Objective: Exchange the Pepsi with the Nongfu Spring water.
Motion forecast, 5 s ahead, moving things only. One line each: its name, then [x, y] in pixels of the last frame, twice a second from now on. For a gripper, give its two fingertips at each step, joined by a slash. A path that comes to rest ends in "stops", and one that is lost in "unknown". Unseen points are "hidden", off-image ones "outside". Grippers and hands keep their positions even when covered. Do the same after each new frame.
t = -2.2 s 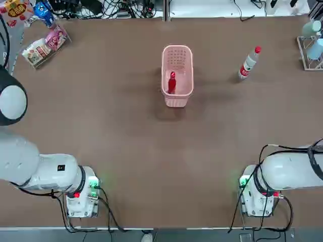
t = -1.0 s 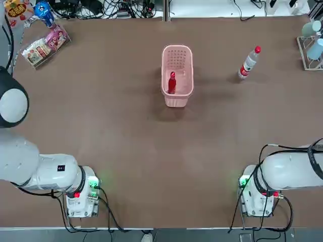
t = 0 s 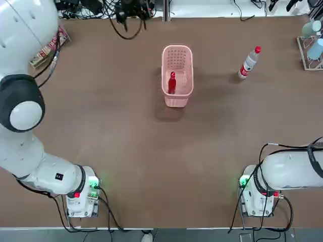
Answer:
red cola bottle: [172, 84] [172, 84] [172, 84] [172, 84] [172, 84] [172, 84] [172, 84] [172, 84] [171, 68] [157, 51] [125, 38]
clear water bottle with red cap: [249, 64] [249, 64] [249, 64] [249, 64] [249, 64] [249, 64] [249, 64] [249, 64] [249, 64] [247, 62] [239, 57]
left gripper: [126, 31]/[146, 29] [153, 52]/[171, 49] [165, 67]/[180, 66] [168, 73]/[181, 72] [169, 75]/[180, 74] [169, 76]/[178, 76] [170, 76]/[177, 76] [171, 76]/[176, 76] [168, 58]/[175, 57] [152, 37]/[159, 36] [117, 22]/[124, 21]
right gripper: [270, 11]/[288, 11] [264, 23]/[278, 24] [257, 38]/[270, 39] [253, 48]/[265, 49] [252, 51]/[263, 51] [252, 52]/[262, 52] [253, 52]/[261, 53] [254, 52]/[260, 54] [254, 52]/[260, 54] [252, 51]/[258, 52] [243, 44]/[250, 46]

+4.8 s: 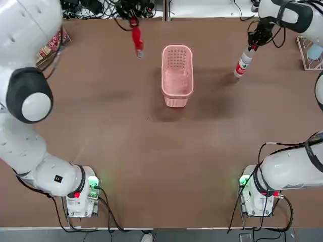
red cola bottle: [137, 39] [105, 36] [85, 49] [87, 65] [88, 71] stops
clear water bottle with red cap: [245, 60] [230, 52] [212, 49] [197, 49] [184, 62] [178, 73] [175, 78] stops
left gripper: [130, 23]/[137, 22] [96, 21]/[103, 19] [76, 36]/[82, 34] [78, 55]/[84, 53] [79, 61]/[86, 59] [78, 62]/[87, 60] [71, 53]/[85, 51] [65, 43]/[82, 41] outside outside outside
right gripper: [250, 48]/[256, 50] [234, 38]/[241, 40] [215, 34]/[222, 35] [198, 33]/[206, 34] [183, 49]/[191, 48] [176, 62]/[183, 61] [174, 68]/[180, 67] [173, 68]/[181, 66] [172, 67]/[184, 63] [188, 43]/[203, 40] outside

